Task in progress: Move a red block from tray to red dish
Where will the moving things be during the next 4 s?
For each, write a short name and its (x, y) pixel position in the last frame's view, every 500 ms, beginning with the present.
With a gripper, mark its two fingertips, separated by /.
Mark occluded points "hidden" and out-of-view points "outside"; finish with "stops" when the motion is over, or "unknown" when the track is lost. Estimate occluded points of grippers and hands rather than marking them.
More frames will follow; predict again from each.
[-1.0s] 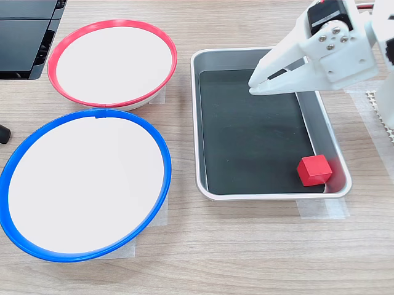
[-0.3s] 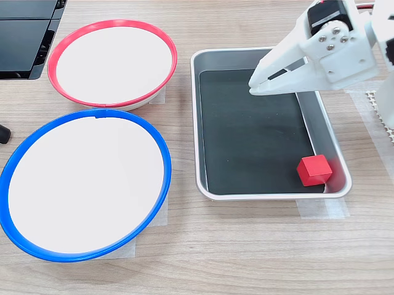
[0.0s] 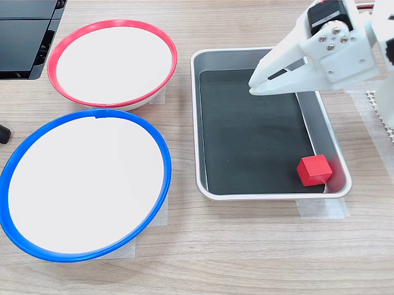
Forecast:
red block: (315, 170) (315, 170) (313, 168) (311, 165) (300, 149) (150, 56) (137, 66) (123, 77) (113, 85)
white robot gripper: (250, 92)/(249, 85) (277, 88)/(275, 88) (291, 109)/(297, 122) (296, 147)/(315, 178) (295, 139)/(307, 163) (150, 55)/(145, 69) (181, 67)/(178, 74) (212, 79)/(211, 78) (238, 89)/(237, 82)

